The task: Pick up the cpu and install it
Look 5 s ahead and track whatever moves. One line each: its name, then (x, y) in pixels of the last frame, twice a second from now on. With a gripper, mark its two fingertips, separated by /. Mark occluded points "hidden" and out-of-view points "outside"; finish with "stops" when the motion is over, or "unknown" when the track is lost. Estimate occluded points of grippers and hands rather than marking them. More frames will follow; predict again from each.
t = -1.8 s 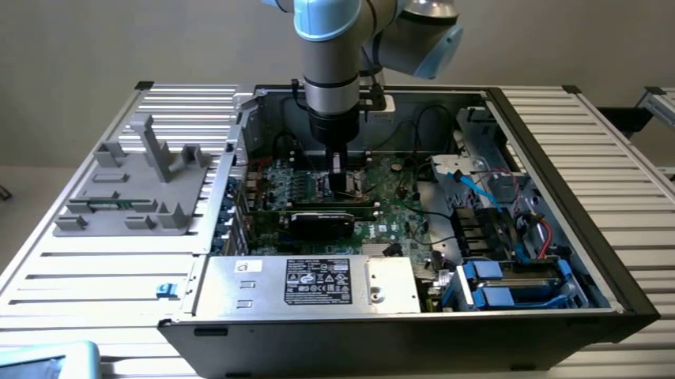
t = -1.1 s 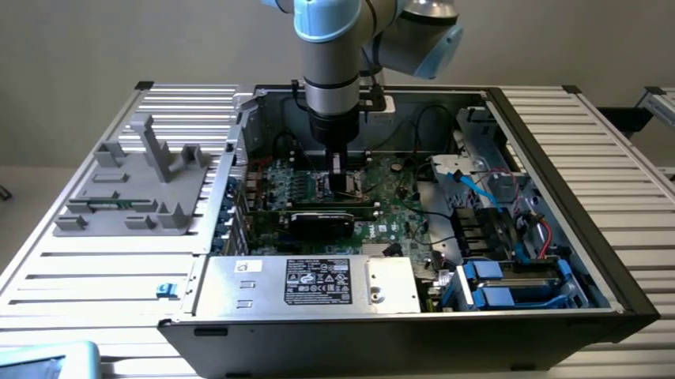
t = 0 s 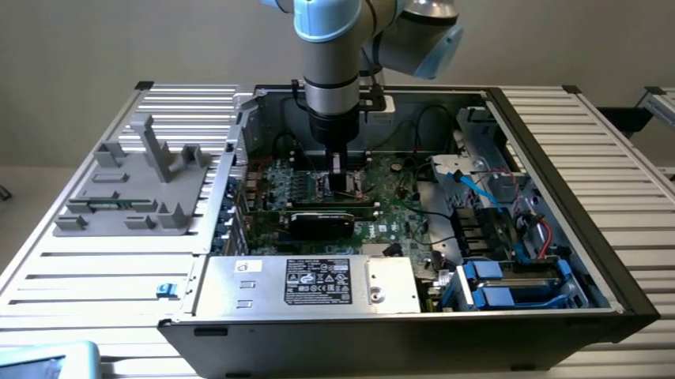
gripper: (339, 195)/(338, 176) (339, 195)/(338, 176) (339, 195)/(338, 176) (339, 195)/(338, 176) (339, 195)/(338, 176) (339, 195)/(338, 175) (339, 196)/(338, 174) (339, 189)/(338, 167) (342, 182)/(341, 160) (347, 175)/(346, 153) (354, 170)/(352, 148)

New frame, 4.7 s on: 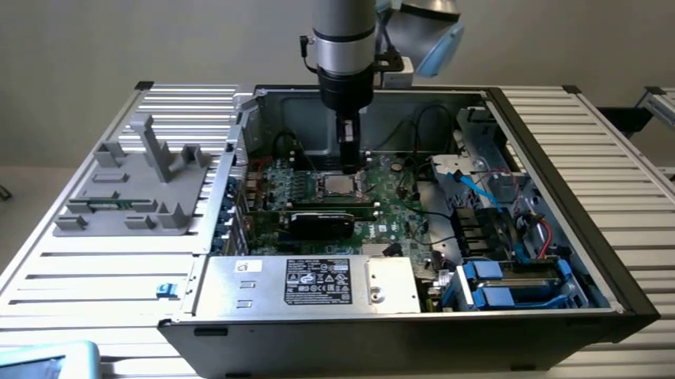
gripper: (349, 173)/(348, 150) (357, 169)/(355, 147) (364, 168)/(361, 145) (368, 167)/(365, 145) (369, 167)/(366, 145) (369, 167)/(366, 145) (369, 167)/(366, 145) (369, 165)/(367, 148) (368, 161)/(367, 153) (368, 157)/(368, 157) (374, 157)/(374, 157)

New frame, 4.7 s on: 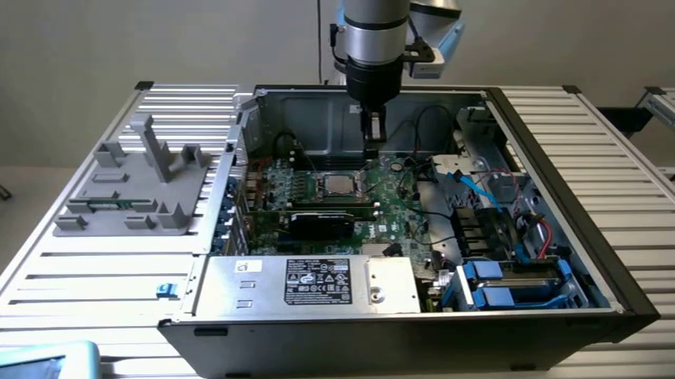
gripper: (370, 157)/(370, 157) (377, 157)/(377, 157) (382, 157)/(382, 157) (391, 157)/(391, 156) (399, 156)/(399, 155) (401, 158)/(401, 157) (404, 160)/(404, 159) (406, 160)/(406, 159) (406, 159)/(405, 159) (405, 162)/(405, 162) (404, 166)/(404, 166)

